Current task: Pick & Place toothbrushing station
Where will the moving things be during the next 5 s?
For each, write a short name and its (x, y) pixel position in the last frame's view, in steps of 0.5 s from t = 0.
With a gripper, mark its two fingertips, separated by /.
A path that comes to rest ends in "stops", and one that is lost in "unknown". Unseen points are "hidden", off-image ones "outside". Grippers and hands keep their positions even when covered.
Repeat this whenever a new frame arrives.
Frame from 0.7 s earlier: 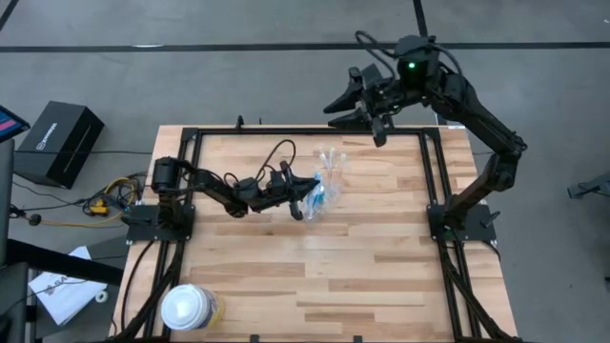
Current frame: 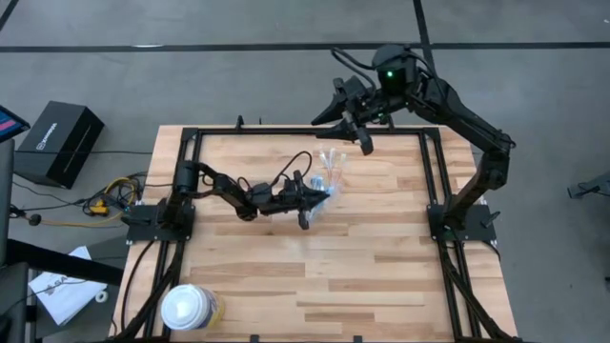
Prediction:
robot's left gripper: (329, 194)/(329, 194) (323, 201)/(324, 202) (323, 196)/(324, 203) (316, 185)/(317, 195) (261, 150)/(260, 161) (215, 168)/(208, 179) (198, 169)/(193, 180) (210, 167)/(207, 177) (214, 169)/(211, 178) (233, 181)/(230, 190) (238, 182)/(237, 191)
robot's right gripper: (316, 136)/(312, 125) (317, 137)/(313, 126) (317, 140)/(312, 129) (317, 126)/(313, 115) (346, 116)/(343, 106) (454, 148)/(446, 132) (507, 175)/(502, 159) (517, 190)/(513, 176) (419, 184)/(417, 174) (392, 190)/(390, 180) (382, 193)/(382, 182)

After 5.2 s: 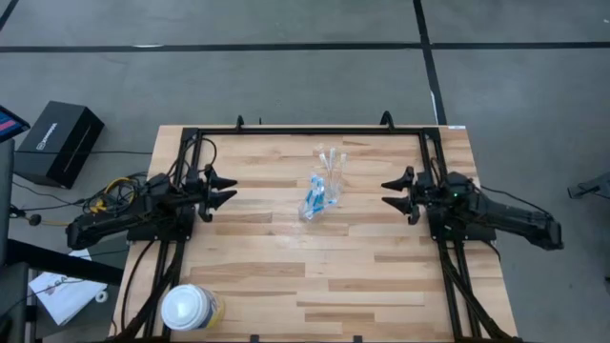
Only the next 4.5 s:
robot's left gripper: (238, 183)/(237, 192) (241, 185)/(241, 193) (244, 188)/(244, 196) (238, 192)/(237, 201) (236, 199)/(233, 208) stops

